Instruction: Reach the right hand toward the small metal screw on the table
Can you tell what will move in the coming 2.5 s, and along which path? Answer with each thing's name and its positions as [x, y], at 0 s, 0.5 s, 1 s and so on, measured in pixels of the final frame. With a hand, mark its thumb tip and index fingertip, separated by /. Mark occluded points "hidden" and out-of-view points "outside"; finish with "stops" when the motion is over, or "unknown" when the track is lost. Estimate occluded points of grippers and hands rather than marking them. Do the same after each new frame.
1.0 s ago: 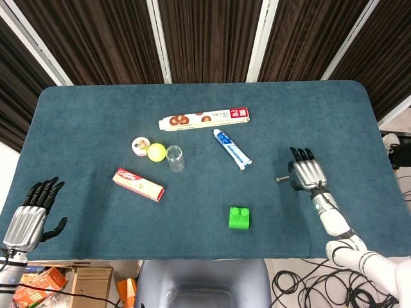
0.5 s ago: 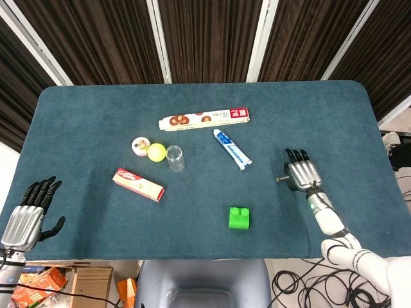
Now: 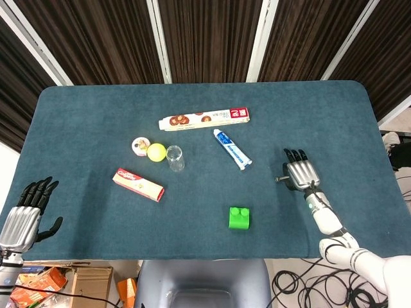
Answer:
right robot hand: [286, 180]/[285, 175] [286, 180]/[286, 175] [279, 178]/[279, 173] [291, 187]/[292, 174] [311, 201]/[313, 176] [329, 214]/[331, 178]

